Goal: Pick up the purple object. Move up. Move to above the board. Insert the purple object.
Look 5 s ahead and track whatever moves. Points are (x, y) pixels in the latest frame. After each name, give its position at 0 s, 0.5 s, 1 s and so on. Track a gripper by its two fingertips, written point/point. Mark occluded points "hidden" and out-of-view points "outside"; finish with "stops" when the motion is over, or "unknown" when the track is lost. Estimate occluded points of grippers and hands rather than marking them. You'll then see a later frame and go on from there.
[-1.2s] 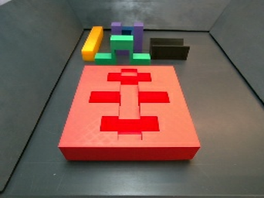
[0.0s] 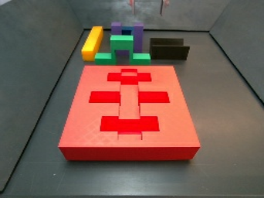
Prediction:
purple U-shaped block: (127, 39) (127, 39) (127, 39) (127, 39) (128, 38) (128, 38) (128, 36) (128, 35) (128, 33) hidden hidden
gripper: (161, 15)/(135, 15) (157, 21)/(131, 21) (154, 25)/(128, 24) (154, 31)/(129, 30) (152, 35)/(127, 34) (145, 36)/(133, 35) (142, 35)/(131, 34) (142, 35)/(131, 34) (144, 33)/(133, 32) (145, 14)/(133, 13) outside

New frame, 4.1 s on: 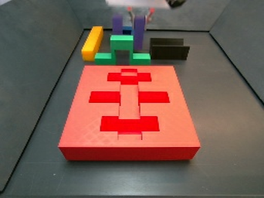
purple U-shaped block: (128, 32) hidden hidden hidden hidden hidden (116, 12) (133, 45) (141, 78) (138, 98) (127, 103)
gripper: (145, 29)/(133, 29) outside outside outside outside outside outside (173, 36)/(146, 36) (182, 77)/(157, 78) (172, 93)/(148, 93) (161, 99)/(137, 99)

